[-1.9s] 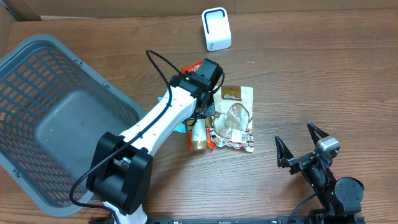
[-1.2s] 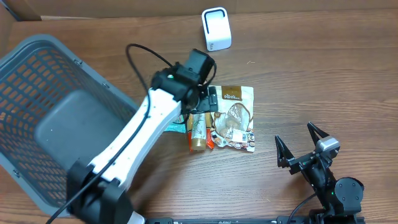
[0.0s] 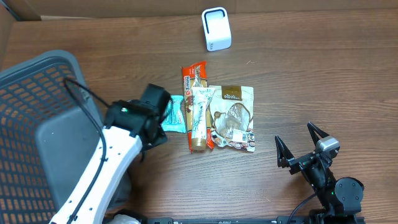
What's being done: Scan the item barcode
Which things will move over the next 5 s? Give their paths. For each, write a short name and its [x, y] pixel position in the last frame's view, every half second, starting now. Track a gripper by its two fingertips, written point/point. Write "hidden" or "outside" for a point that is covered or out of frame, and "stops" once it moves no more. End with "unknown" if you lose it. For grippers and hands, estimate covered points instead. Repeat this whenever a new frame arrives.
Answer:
grey plastic basket: [53, 142] [42, 147] [40, 147] [40, 147] [40, 147] [39, 149] [37, 151] [37, 152] [36, 152] [34, 151] [32, 151]
robot's left gripper: [118, 153]/[149, 138] [92, 147]/[122, 130] [92, 112]/[124, 98] [79, 154]/[115, 131] [96, 182]/[129, 160] [87, 195]/[121, 170] [59, 197]/[96, 170] [49, 188]/[88, 164] [74, 153]/[110, 143] [71, 146]/[104, 138] [46, 130]/[80, 121]

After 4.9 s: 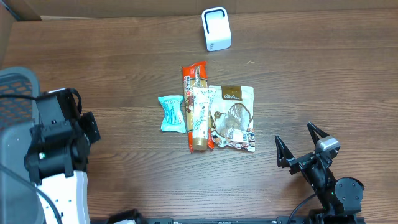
robot's left gripper: [47, 135]/[81, 125] [80, 107]/[116, 106] [105, 106]/[140, 102] [79, 131]/[119, 121] [72, 139]/[110, 127] [81, 136]/[118, 127] [89, 135]/[124, 129] [96, 138]/[128, 135] [99, 140]/[131, 138] [107, 129]/[138, 127] [125, 108]/[156, 117]

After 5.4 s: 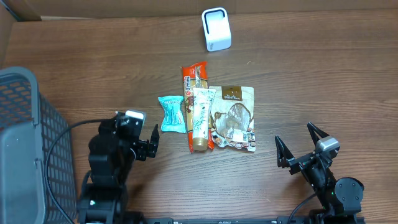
robot's left gripper: [120, 118]/[154, 126] [128, 128]/[159, 134] [125, 139]/[156, 141] [125, 139]/[155, 141] [126, 150]/[156, 152] [120, 143]/[153, 145] stops
robot's right gripper: [277, 136]/[307, 123] [277, 136]/[307, 123] [277, 136]/[307, 123] [277, 136]/[307, 123] [277, 136]/[307, 123] [277, 136]/[307, 123] [277, 136]/[307, 123] [277, 136]/[307, 123] [277, 136]/[308, 123] [275, 140]/[305, 125] [278, 127]/[308, 110]

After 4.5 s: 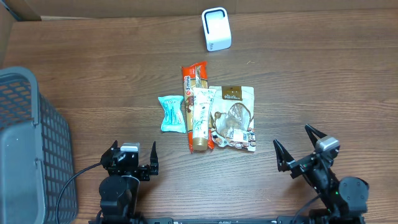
white tube with gold cap: [200, 118] [200, 118] [200, 118] [200, 118] [200, 118] [208, 114] [227, 108] [269, 98] [267, 108] stops
robot's right gripper: [275, 140]/[305, 125] [278, 127]/[308, 110] [257, 96]/[273, 90] [212, 105]/[226, 107] [199, 114]/[215, 116] [204, 118]/[206, 118] [233, 105]/[234, 105] [273, 101]/[276, 101] [240, 114]/[255, 107] [248, 83]/[271, 81] [254, 98]/[277, 93]

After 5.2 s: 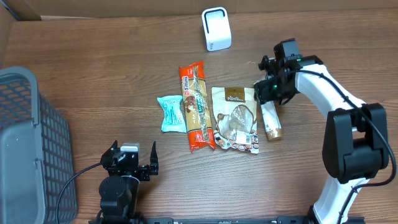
white tube with gold cap: [269, 111] [271, 108] [266, 99] [255, 114] [255, 114] [255, 114] [256, 114] [260, 110] [263, 110] [269, 111] [269, 111]
robot's right gripper: [256, 99]/[272, 95] [268, 104]/[270, 104] [263, 94]/[264, 93] [231, 100]/[248, 96] [259, 95]/[279, 96] [256, 115]/[273, 117] [258, 125]/[261, 125] [269, 115]/[271, 115] [250, 122]/[266, 119] [269, 89]/[290, 92] [248, 108]/[268, 108]

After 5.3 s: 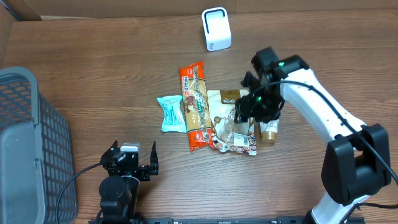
white tube with gold cap: [269, 111] [269, 111] [269, 111] [281, 110] [297, 106] [297, 106] [297, 106] [288, 96] [281, 89] stops
robot's right gripper: [237, 124]/[256, 122] [245, 135]/[265, 134] [242, 139]/[261, 138] [273, 126]/[291, 131] [295, 94]/[310, 106] [288, 90]/[303, 115] [290, 101]/[301, 120] [272, 101]/[281, 103] [268, 102]/[279, 104] [286, 75]/[303, 86] [278, 85]/[289, 92]

